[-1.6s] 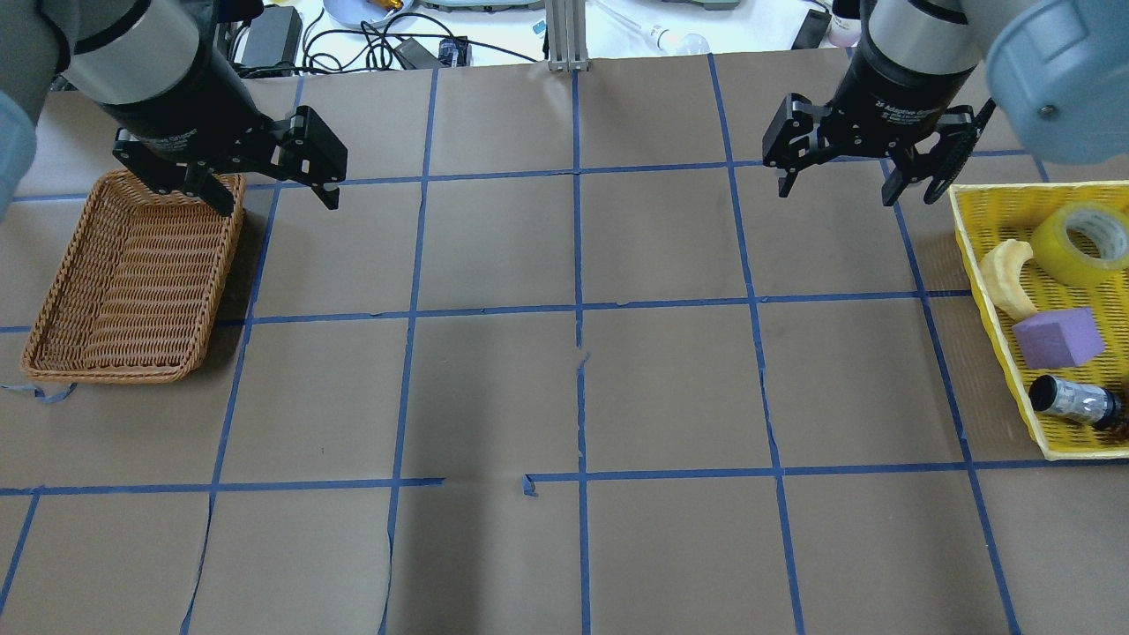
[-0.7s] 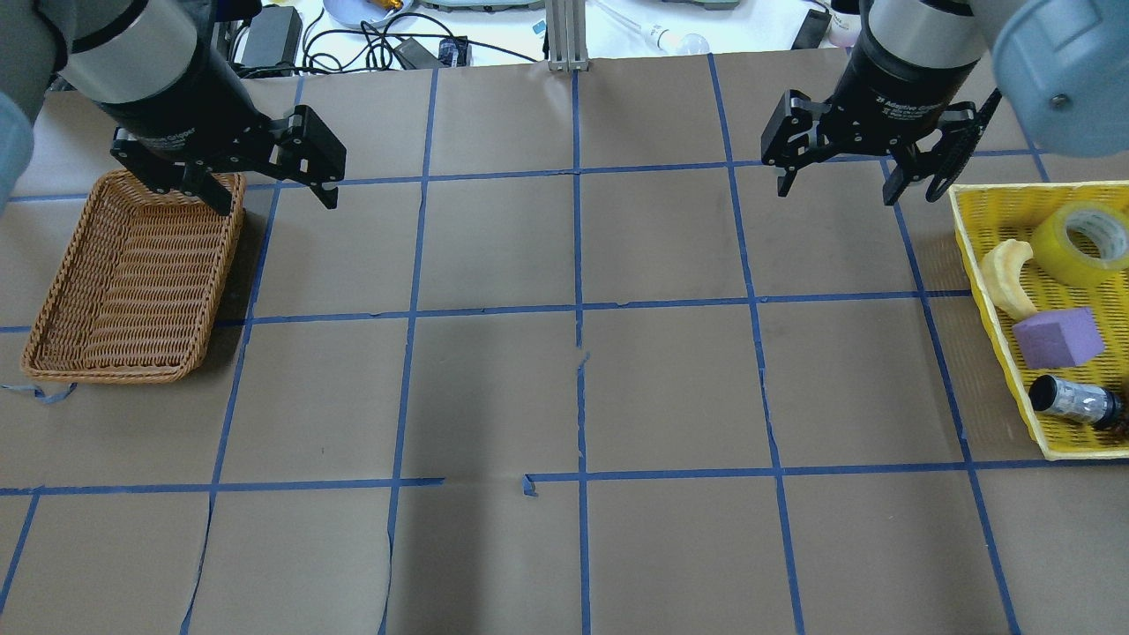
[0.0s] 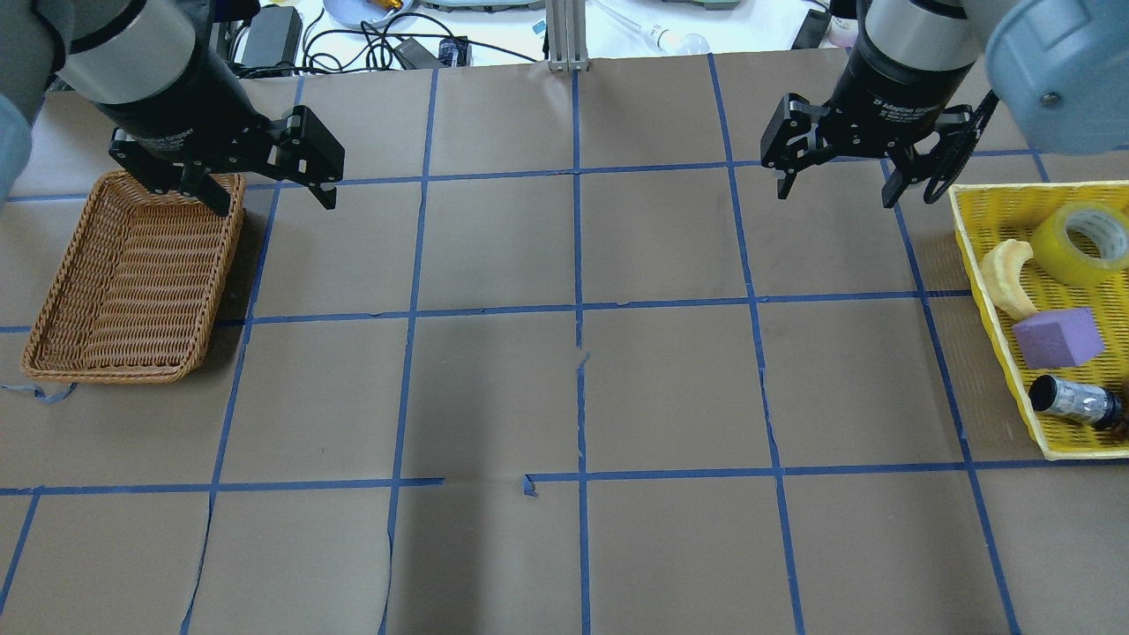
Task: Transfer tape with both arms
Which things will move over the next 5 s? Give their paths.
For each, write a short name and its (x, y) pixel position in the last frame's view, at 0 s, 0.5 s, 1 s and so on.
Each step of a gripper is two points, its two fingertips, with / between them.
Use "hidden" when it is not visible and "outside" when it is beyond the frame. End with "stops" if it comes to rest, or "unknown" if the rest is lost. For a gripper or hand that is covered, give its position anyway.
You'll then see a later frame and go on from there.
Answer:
yellow tape roll: (1083, 243) (1083, 243) (1083, 243) (1083, 243) (1083, 243) (1083, 243) (1083, 243) (1083, 243) (1092, 252) (1115, 236) (1035, 202)
robot's right gripper: (785, 193)/(881, 201) (787, 195)/(884, 203) (787, 198)/(883, 207) (787, 201)/(884, 210) (850, 180)/(943, 184) (1031, 181)/(1102, 165) (1072, 225)/outside (1057, 269)/(1111, 248) (1064, 273)/(1097, 262) (1093, 252)/(1107, 247) (1049, 189)/(1065, 185)

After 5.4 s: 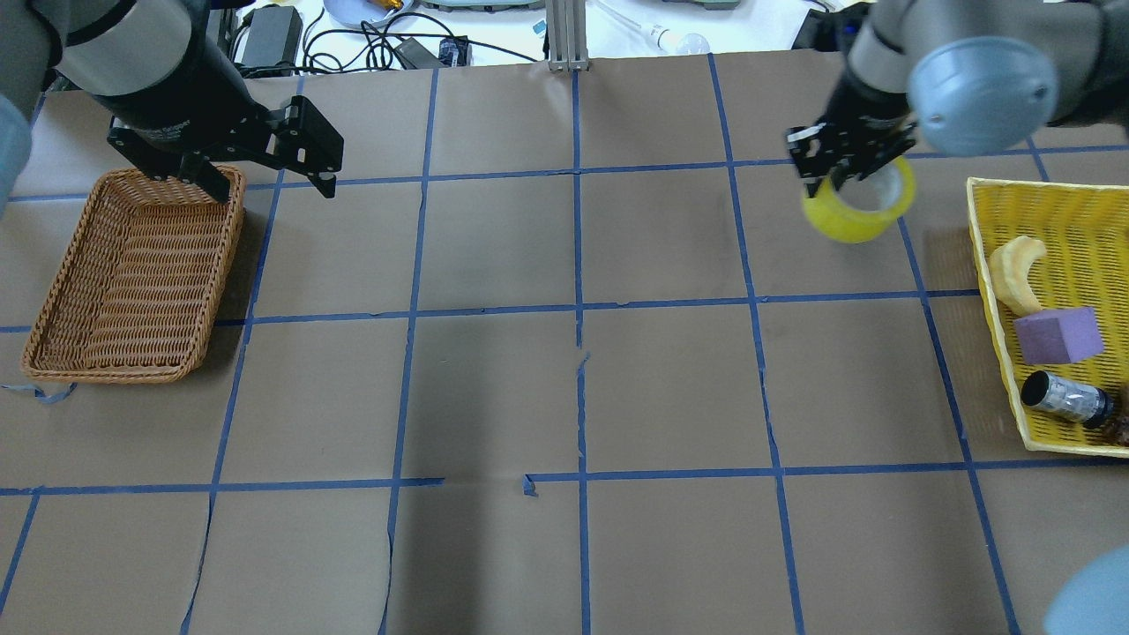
yellow tape roll: (857, 196) (645, 272) (596, 327) (581, 355) (580, 356) (581, 356) (583, 349) (512, 295) (318, 248) (205, 259) (139, 269)
robot's left gripper: (231, 193)/(328, 188) (234, 195)/(330, 190) (225, 199)/(321, 194) (265, 280)/(345, 266) (408, 364)/(466, 320) (526, 379)/(569, 332) (556, 382)/(585, 349) (489, 311)/(503, 304) (268, 243)/(283, 243) (101, 226)/(115, 230) (78, 235)/(108, 242)
robot's right gripper: (813, 191)/(830, 190) (590, 256)/(606, 258) (540, 330)/(555, 332) (536, 328)/(570, 333) (579, 236)/(648, 254) (731, 191)/(809, 207) (766, 208)/(851, 220) (769, 213)/(853, 224) (766, 210)/(850, 221) (773, 200)/(861, 207) (767, 203)/(857, 205)

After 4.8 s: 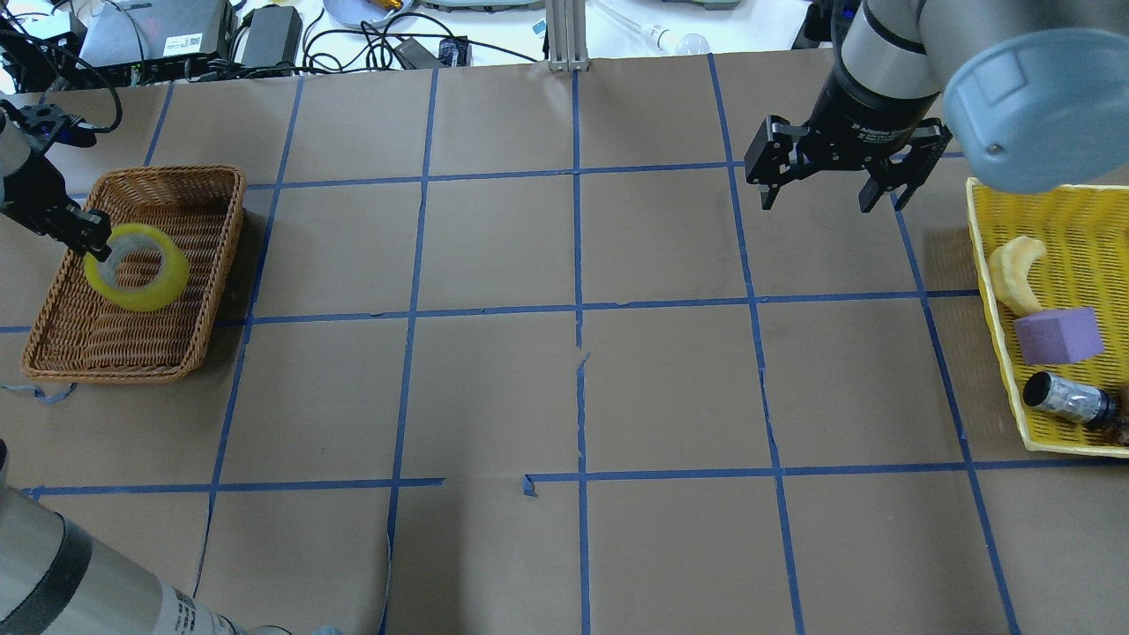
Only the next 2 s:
robot's left gripper: (84, 246)/(100, 250) (83, 167)/(143, 183) (203, 132)/(293, 133) (300, 214)/(398, 210) (261, 232)/(355, 226)

